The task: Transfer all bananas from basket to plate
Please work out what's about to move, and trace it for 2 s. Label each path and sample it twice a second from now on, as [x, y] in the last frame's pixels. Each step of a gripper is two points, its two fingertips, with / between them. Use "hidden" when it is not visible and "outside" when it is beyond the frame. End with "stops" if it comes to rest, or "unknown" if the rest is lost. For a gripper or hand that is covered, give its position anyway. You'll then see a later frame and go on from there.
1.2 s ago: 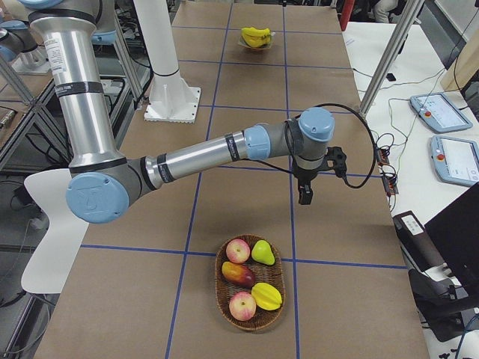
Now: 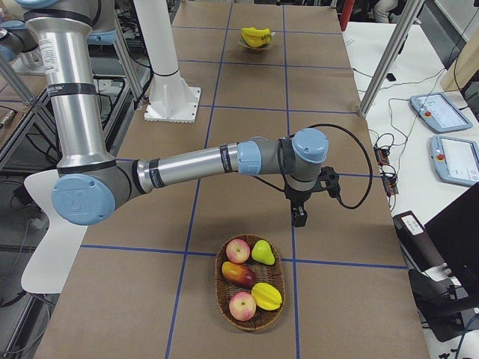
robot's left gripper: outside/[277, 5] outside/[272, 3] outside stops

